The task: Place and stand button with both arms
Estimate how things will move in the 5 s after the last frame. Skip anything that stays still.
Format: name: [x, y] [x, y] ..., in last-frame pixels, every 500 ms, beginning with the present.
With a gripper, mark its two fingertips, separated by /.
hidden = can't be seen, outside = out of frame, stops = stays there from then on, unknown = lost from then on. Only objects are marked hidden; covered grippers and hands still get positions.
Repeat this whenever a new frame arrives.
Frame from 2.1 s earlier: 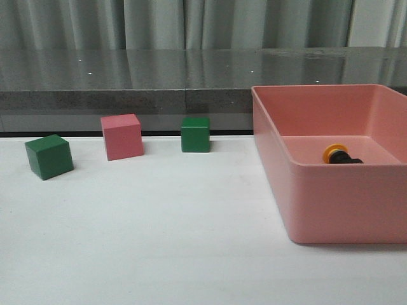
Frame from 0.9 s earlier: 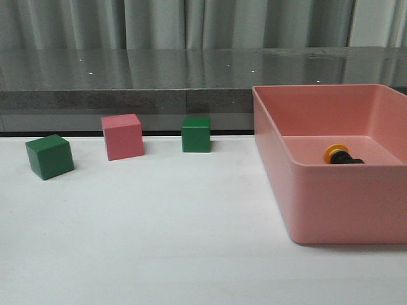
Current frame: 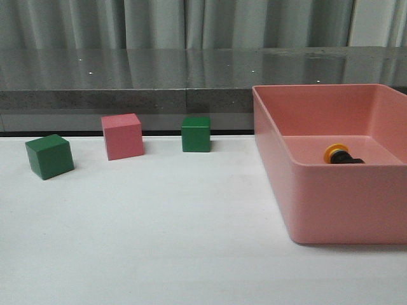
yellow-capped push button: [345, 160] [345, 160] [345, 160] [340, 160] [330, 139] [272, 69] [176, 117] [152, 170] [152, 176] [153, 183] [153, 186]
robot's right gripper: outside [362, 109]/[397, 113] [339, 168]/[371, 170] [338, 187]/[367, 188] [338, 169]/[364, 171] [264, 67]/[285, 66] [168, 139]/[182, 127] [150, 188]/[161, 173] [151, 197]/[161, 182] [151, 198]/[161, 183] [145, 196]/[164, 170]

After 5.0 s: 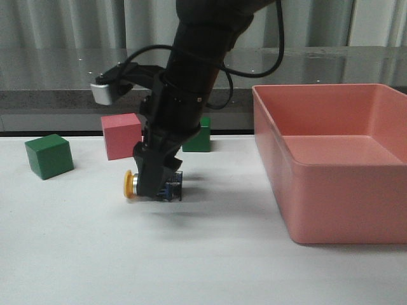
robot's left gripper: outside outside outside outside outside outside outside outside outside outside outside/[27, 61]
robot's right gripper: [145, 196]/[164, 170] [175, 79]/[192, 71] [278, 15]/[278, 15] outside outside stops

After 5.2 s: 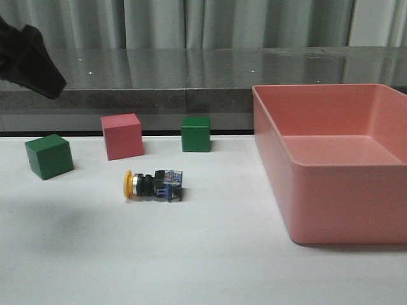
yellow-capped push button: [153, 186] [153, 186] [153, 186] [153, 186] [153, 186] [153, 186] [154, 184] [138, 145] [111, 103] [101, 132] [107, 153]
robot's left gripper: [26, 83]/[59, 95] [103, 85]/[110, 93] [110, 94]/[110, 110] [131, 135]/[127, 156] [144, 154]/[141, 181] [148, 172]/[150, 198] [149, 181]/[149, 193] [140, 136]/[140, 146] [87, 87]/[86, 95] [76, 93]/[76, 106] [108, 142]/[106, 155]

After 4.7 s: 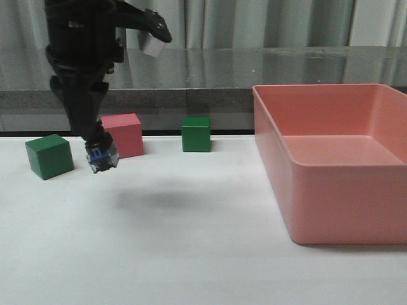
yellow-capped push button: [97, 144] [114, 159] [120, 166] [120, 173] stops
robot's left gripper: [85, 119]/[84, 132] [113, 142]/[111, 156] [116, 142]/[113, 156] [116, 153]/[112, 167] [117, 152]/[112, 171] [117, 133]/[112, 163] [102, 49]/[103, 75] outside outside outside outside

